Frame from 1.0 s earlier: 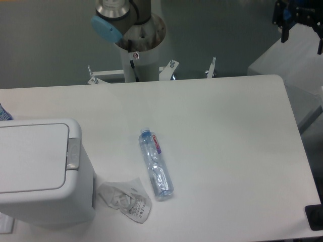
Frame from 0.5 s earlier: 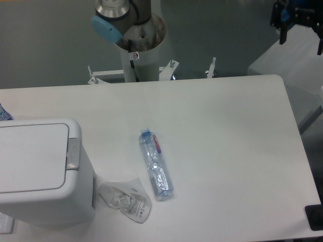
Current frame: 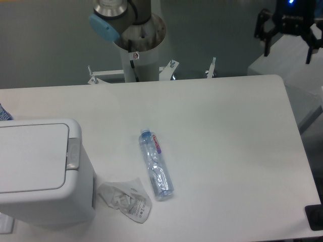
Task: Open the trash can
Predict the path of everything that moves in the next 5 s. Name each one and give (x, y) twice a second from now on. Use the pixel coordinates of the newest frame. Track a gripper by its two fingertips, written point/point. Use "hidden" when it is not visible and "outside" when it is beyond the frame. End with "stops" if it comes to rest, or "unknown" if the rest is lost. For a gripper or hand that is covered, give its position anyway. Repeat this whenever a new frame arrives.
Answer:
gripper: (311, 60)/(270, 54) (290, 74)/(249, 70) (245, 108)/(203, 104) (190, 133)/(149, 133) (141, 148)/(101, 145) (126, 151)/(86, 148) (121, 158)/(82, 155) (121, 159)/(82, 156) (118, 162)/(79, 159) (117, 163)/(79, 161) (156, 158)/(113, 156)

